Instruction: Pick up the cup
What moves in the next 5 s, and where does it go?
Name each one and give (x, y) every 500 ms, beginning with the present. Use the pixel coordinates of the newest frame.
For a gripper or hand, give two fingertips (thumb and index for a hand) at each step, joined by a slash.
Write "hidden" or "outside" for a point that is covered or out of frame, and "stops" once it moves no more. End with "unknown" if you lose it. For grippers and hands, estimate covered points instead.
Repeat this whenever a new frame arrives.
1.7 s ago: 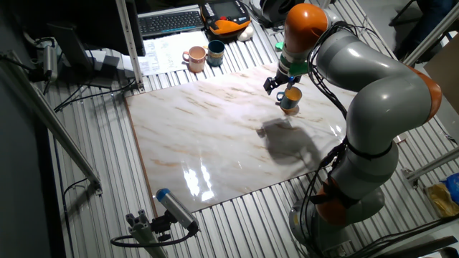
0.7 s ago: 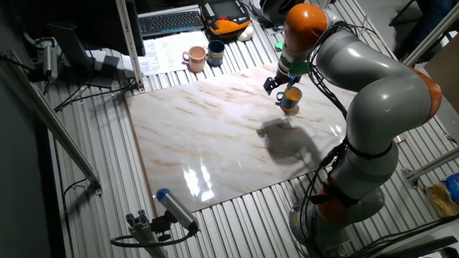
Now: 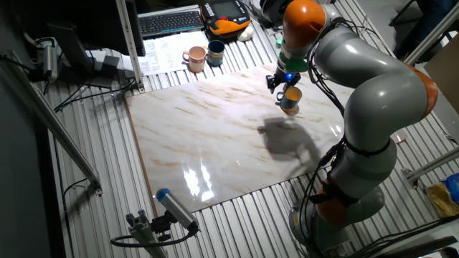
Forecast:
robot gripper: (273, 93)/(284, 91) (275, 93)/(282, 89) (276, 92)/(281, 88) (276, 92)/(281, 88) (276, 91)/(281, 87) (276, 90)/(283, 86) (279, 89)/(286, 86) (281, 88)/(289, 86) stops

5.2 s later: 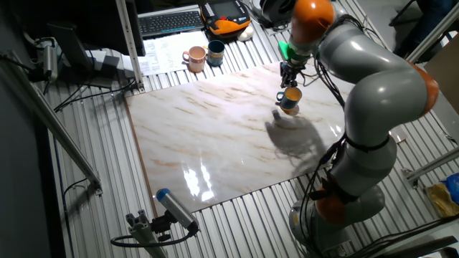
human hand: outside outside outside outside outside outside outside (151, 2)/(146, 10) (156, 10)/(151, 12) stops

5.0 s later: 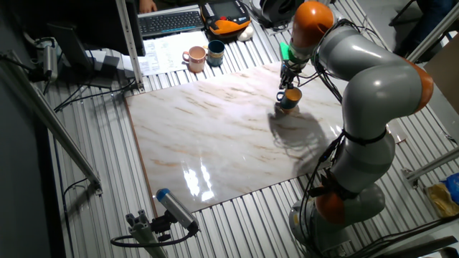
robot gripper: (280, 89)/(288, 90) (280, 89)/(288, 90) (280, 89)/(288, 90) (280, 88)/(288, 89) (281, 87)/(288, 86) (281, 86)/(288, 85) (280, 87)/(287, 86) (280, 85)/(286, 83) stops

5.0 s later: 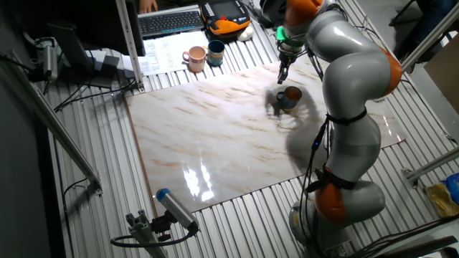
robot gripper: (279, 84)/(283, 81) (279, 84)/(284, 82) (279, 84)/(285, 82) (280, 86)/(285, 85) (280, 90)/(285, 89) (280, 93)/(285, 92) stops

